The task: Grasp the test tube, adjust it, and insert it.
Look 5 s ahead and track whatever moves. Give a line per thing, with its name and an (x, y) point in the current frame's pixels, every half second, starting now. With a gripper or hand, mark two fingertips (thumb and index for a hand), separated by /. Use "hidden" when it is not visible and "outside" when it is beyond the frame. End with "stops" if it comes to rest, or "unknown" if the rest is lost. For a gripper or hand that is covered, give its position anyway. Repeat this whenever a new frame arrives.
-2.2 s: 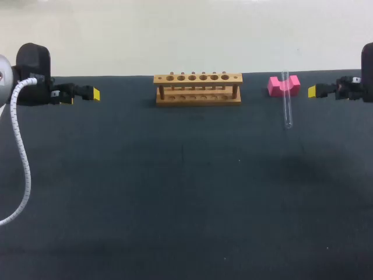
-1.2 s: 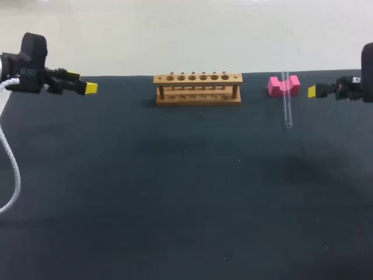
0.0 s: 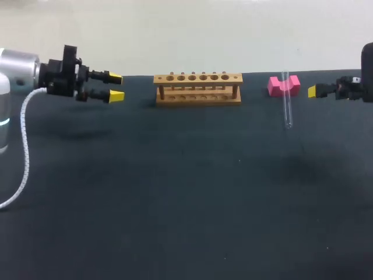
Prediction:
robot's right gripper: (310, 95)/(336, 97) (310, 95)/(336, 97) (310, 95)/(336, 97) (303, 91)/(330, 91) (288, 93)/(317, 90) (285, 92)/(317, 90) (283, 92)/(316, 90) (275, 93)/(308, 93) (277, 97)/(308, 96) (277, 101)/(307, 100) (278, 101)/(300, 101)

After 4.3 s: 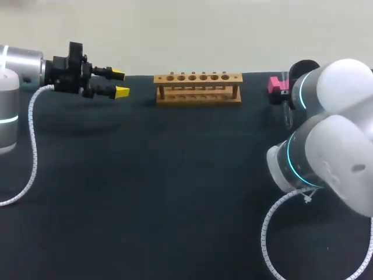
clear glass test tube: (287, 99) (287, 99) (287, 100) (289, 98) (294, 94) (290, 89) (288, 86) (287, 85) (276, 87) (247, 90) (228, 92)
robot's right gripper: (276, 100)/(307, 100) (275, 101)/(305, 100) (280, 101)/(294, 101) (284, 101)/(291, 101) (288, 96)/(296, 96) (283, 88)/(290, 89) (282, 85)/(290, 86) (282, 85)/(290, 86) (279, 84)/(287, 86) (249, 86)/(257, 88) (223, 90)/(231, 91)

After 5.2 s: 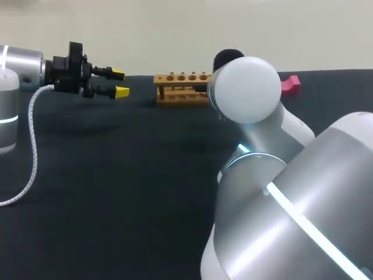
clear glass test tube: (223, 92) (214, 94) (214, 93) (214, 97) (215, 100) (215, 103) (219, 94) (233, 90) (243, 90) (245, 86) (246, 86)
robot's right gripper: (218, 90)/(226, 91) (210, 93)/(217, 93) (211, 93)/(218, 94) (210, 97)/(217, 98) (209, 100)/(216, 101) (210, 102)/(217, 103) (213, 93)/(220, 95) (229, 89)/(236, 91) (239, 89)/(247, 91) stops

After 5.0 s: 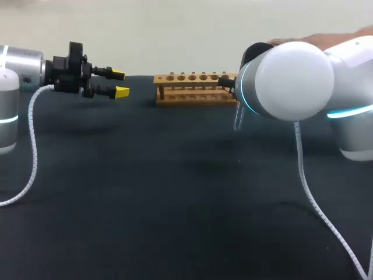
clear glass test tube: (246, 86) (245, 88) (245, 88) (244, 88) (240, 89) (225, 93) (215, 95) (213, 95) (212, 98) stops
human hand: (270, 59)/(257, 49) (279, 66)/(267, 57) outside outside outside outside outside outside outside outside outside
robot's right gripper: (239, 90)/(248, 92) (240, 90)/(248, 92) (240, 91)/(248, 92) (240, 90)/(248, 92) (233, 90)/(241, 91) (214, 97)/(222, 96) (211, 96)/(219, 95) (209, 95)/(216, 94) (209, 99)/(216, 99) stops

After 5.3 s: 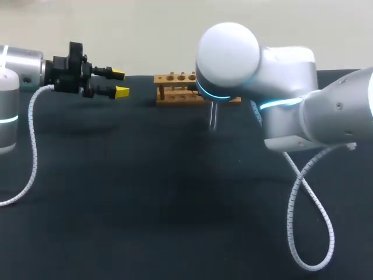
clear glass test tube: (215, 99) (224, 95) (229, 93) (230, 92) (231, 91) (231, 91) (230, 91) (220, 90) (215, 92) (213, 93) (211, 93)
human hand: outside outside outside (281, 63)/(258, 55) (265, 68)/(249, 60) (250, 73)/(241, 65) outside outside outside outside outside
robot's right gripper: (212, 97)/(219, 98) (220, 95)/(228, 96) (223, 94)/(232, 95) (225, 94)/(234, 96) (225, 95)/(234, 96) (226, 95)/(234, 96) (225, 94)/(234, 96) (215, 92)/(223, 93) (210, 93)/(218, 93) (208, 93)/(216, 93) (207, 93)/(214, 93)

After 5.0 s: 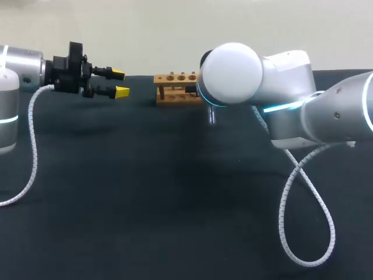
clear glass test tube: (211, 93) (210, 98) (210, 103) (210, 103) (211, 97) (217, 90) (220, 84) (221, 73) (220, 59) (220, 46) (223, 41)
robot's right gripper: (207, 93)/(214, 93) (206, 98)/(213, 98) (205, 101)/(213, 101) (206, 102)/(213, 103) (205, 98)/(213, 99) (213, 89)/(221, 91) (217, 88)/(225, 90) (219, 86)/(227, 87) (215, 61)/(223, 63) (217, 43)/(225, 45) (219, 38)/(227, 40)

